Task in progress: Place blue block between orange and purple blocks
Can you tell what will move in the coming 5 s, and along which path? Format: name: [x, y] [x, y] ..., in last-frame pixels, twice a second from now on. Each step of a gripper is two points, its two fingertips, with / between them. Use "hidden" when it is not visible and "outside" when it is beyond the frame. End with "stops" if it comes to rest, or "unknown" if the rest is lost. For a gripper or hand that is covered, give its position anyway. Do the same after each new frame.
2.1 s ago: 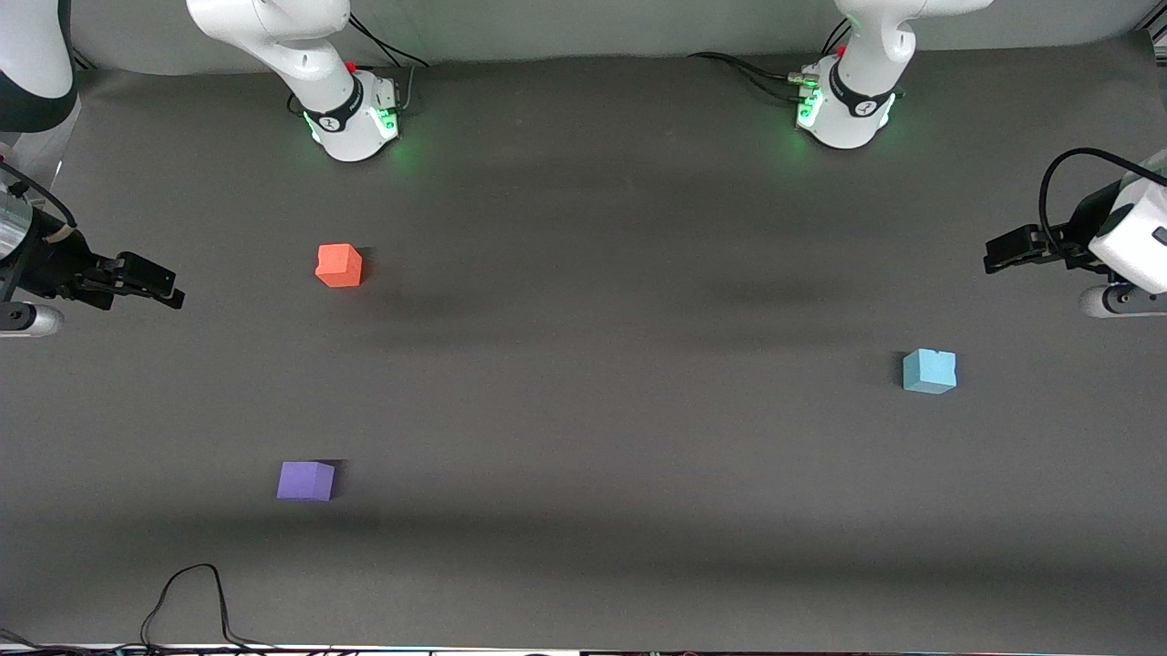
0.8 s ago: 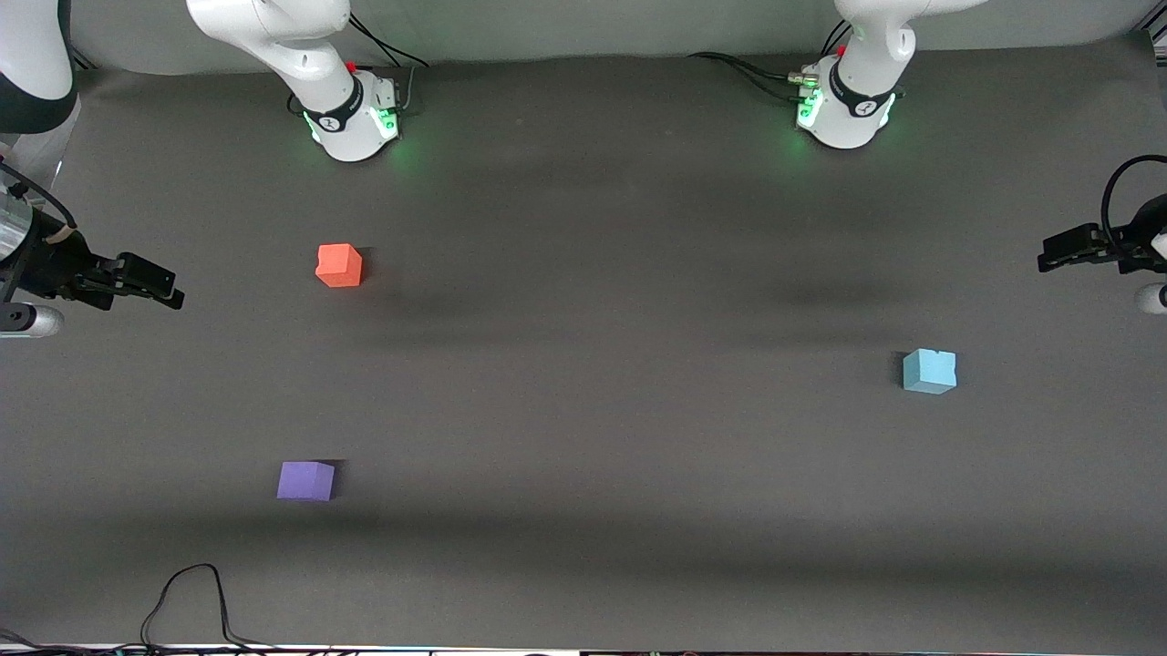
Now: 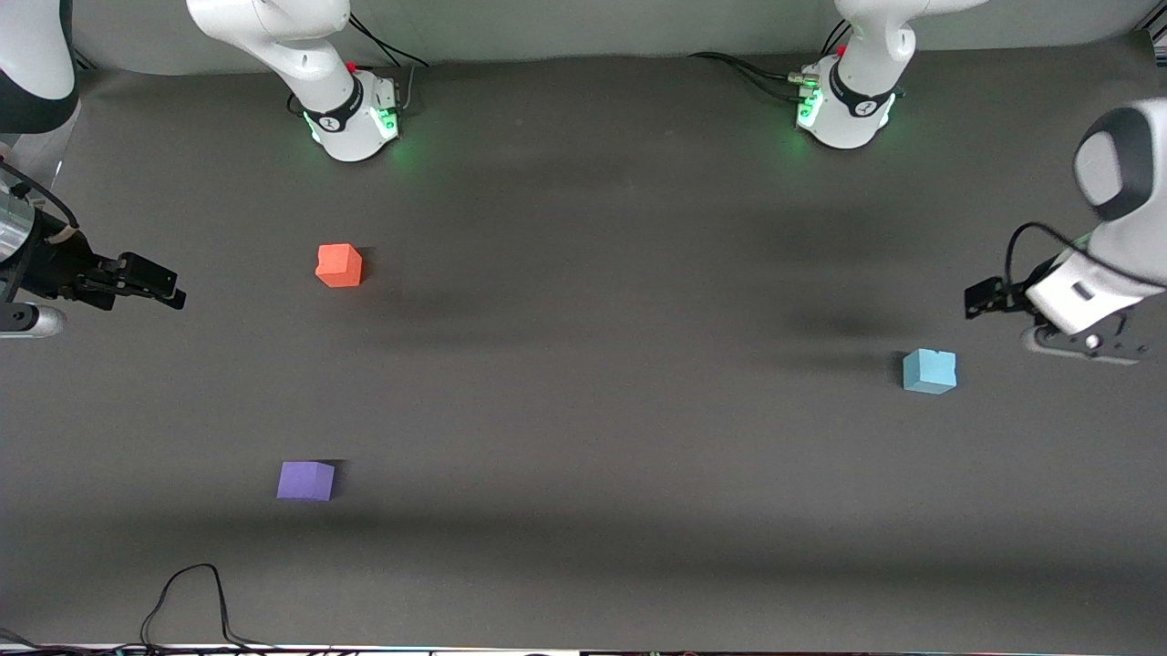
light blue block: [930, 370] [930, 370] [930, 370] [929, 370] [904, 363] [834, 340] [765, 318] [628, 307] [575, 314] [562, 315] [562, 315]
robot's left gripper: [971, 313]/[1035, 321] [924, 354]/[978, 362] [907, 366]/[958, 375] [908, 368]/[948, 376] [919, 373]/[951, 378] [969, 348]/[1005, 351] [765, 313]/[801, 312] [576, 308]/[607, 307] [548, 316]/[575, 315] [543, 320]/[592, 318] [693, 344]/[755, 339]
robot's right gripper: [115, 304]/[181, 303] [117, 304]/[182, 303] [117, 304]/[182, 303] [115, 304]/[180, 304] [115, 304]/[180, 304] [115, 305]/[180, 304] [115, 304]/[180, 304] [116, 304]/[181, 304] [116, 305]/[181, 304] [114, 305]/[179, 304] [156, 309]/[215, 304]

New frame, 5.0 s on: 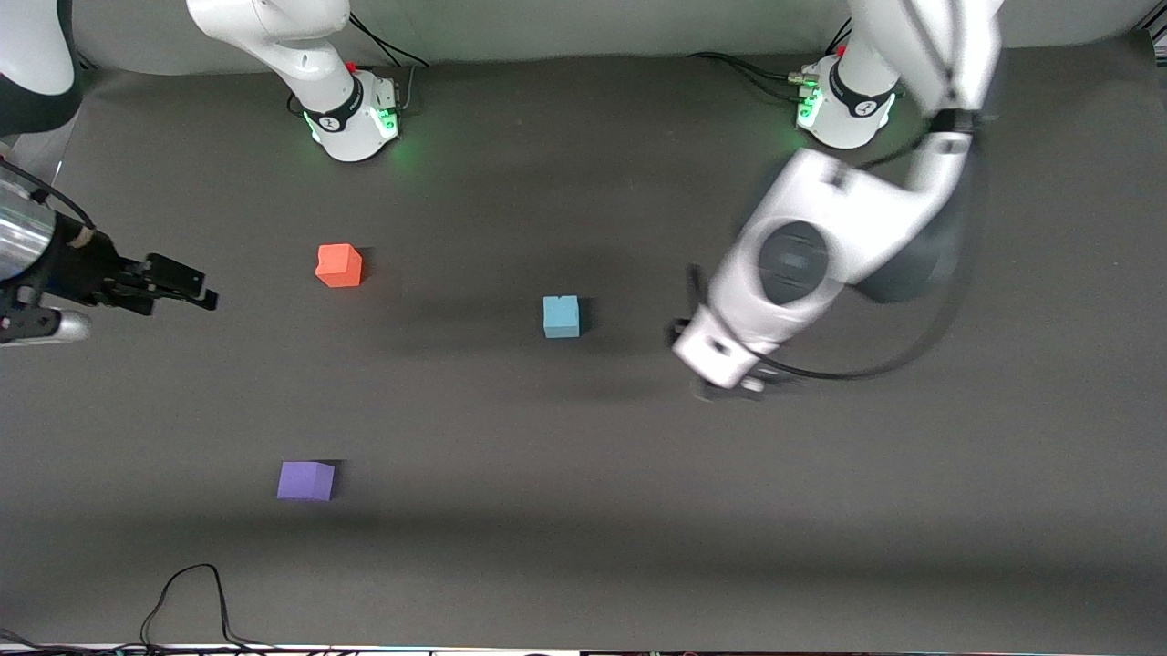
light blue block: [562, 315] [562, 315] [562, 315] [562, 315] [562, 315] [562, 317] [541, 326] [432, 349] [344, 364] [335, 368] [329, 370]
robot's left gripper: [698, 345]/[760, 340] [945, 327]/[1009, 327] [1006, 273]/[1077, 275] [985, 270]/[1061, 274] stops
robot's right gripper: [158, 309]/[217, 304] [307, 326]/[364, 317] [471, 313]/[527, 304] [525, 310]/[575, 306] [538, 313]/[584, 308] [542, 312]/[581, 308] [541, 320]/[567, 318] [416, 341]/[447, 339] [299, 353]/[329, 350] [308, 366]/[335, 362] [311, 367]/[338, 363]

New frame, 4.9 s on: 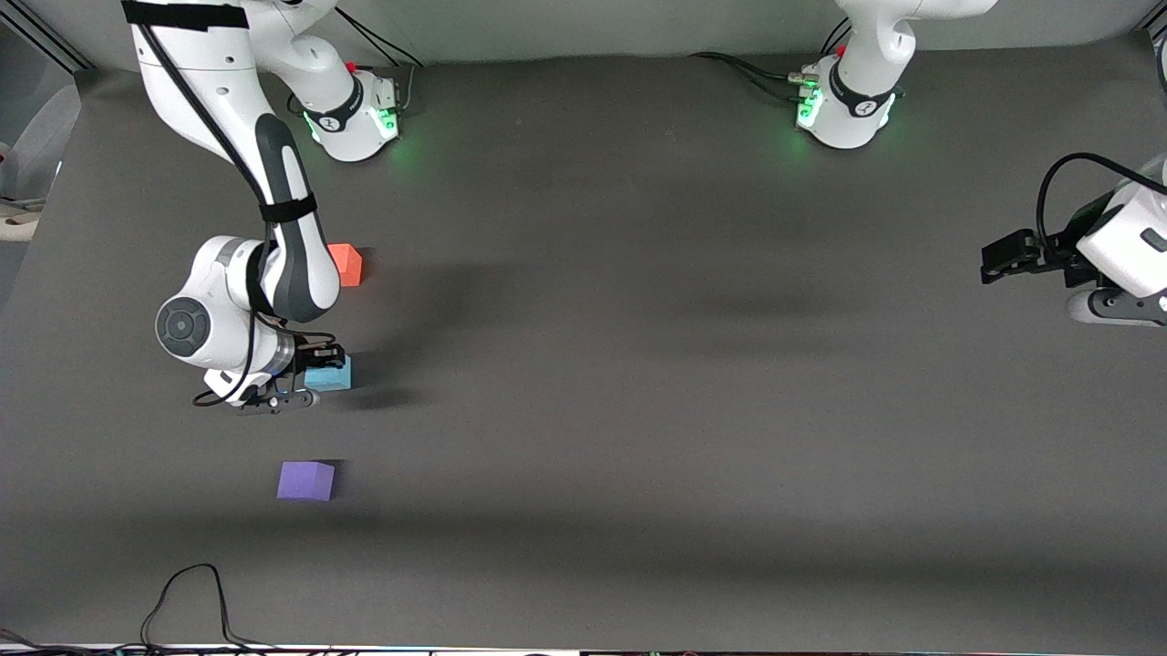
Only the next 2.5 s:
robot's right gripper: [311, 367]/[338, 363] [306, 366]/[345, 362] [287, 370]/[334, 364] [215, 359]/[266, 346] [183, 325]/[249, 313] [153, 311]/[217, 300]

